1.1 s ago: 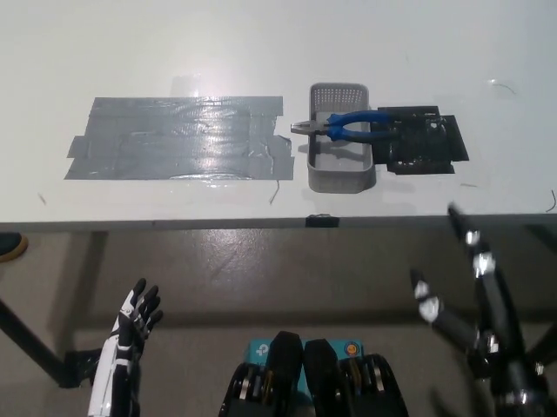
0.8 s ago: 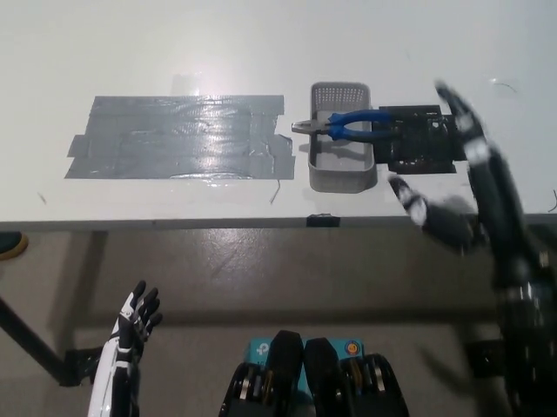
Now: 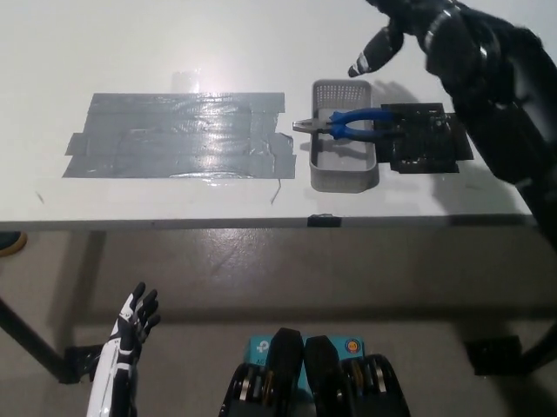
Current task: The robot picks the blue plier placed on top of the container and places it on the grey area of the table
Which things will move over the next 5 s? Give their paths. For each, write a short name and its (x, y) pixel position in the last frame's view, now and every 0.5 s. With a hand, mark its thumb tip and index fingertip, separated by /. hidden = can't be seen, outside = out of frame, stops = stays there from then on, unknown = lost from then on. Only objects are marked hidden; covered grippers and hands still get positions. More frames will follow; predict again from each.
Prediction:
blue-handled pliers: (349, 126) (349, 126) (349, 126) (349, 126) (349, 126) (351, 126) (355, 125) (360, 120) (369, 91) (366, 25) (275, 59)
left robot hand: (120, 318)/(142, 284) (122, 314)/(144, 280) (123, 311)/(144, 277) (123, 306)/(144, 272) (122, 301)/(144, 266) (122, 294)/(144, 259) (121, 287)/(144, 252) (120, 285)/(142, 250) (119, 289)/(141, 253) (119, 293)/(142, 258) (119, 296)/(141, 261)
right robot hand: (352, 73)/(335, 0) (345, 120)/(326, 44) (332, 154)/(316, 82) (338, 160)/(323, 88) (339, 161)/(324, 89) (341, 158)/(328, 97) (343, 151)/(335, 109) (342, 144)/(337, 106) (348, 116)/(343, 76) (342, 51)/(338, 10) (251, 82)/(243, 35)

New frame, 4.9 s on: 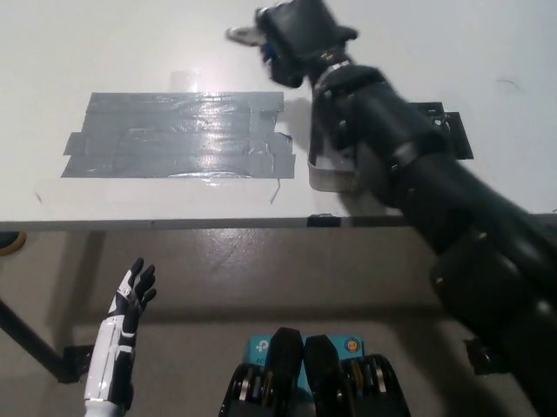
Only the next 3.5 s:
blue-handled pliers: (292, 45) (211, 113) (222, 169) (240, 189) stops
left robot hand: (118, 295)/(140, 260) (123, 302)/(144, 267) (126, 311)/(148, 275) (128, 311)/(151, 275) (127, 308)/(149, 273) (126, 304)/(149, 270) (127, 298)/(150, 264) (130, 296)/(153, 262)
right robot hand: (267, 70)/(259, 21) (185, 132)/(178, 92) (204, 183)/(189, 138) (212, 187)/(195, 132) (214, 111)/(196, 52) (233, 32)/(229, 0) (293, 57)/(305, 21) (354, 200)/(371, 125)

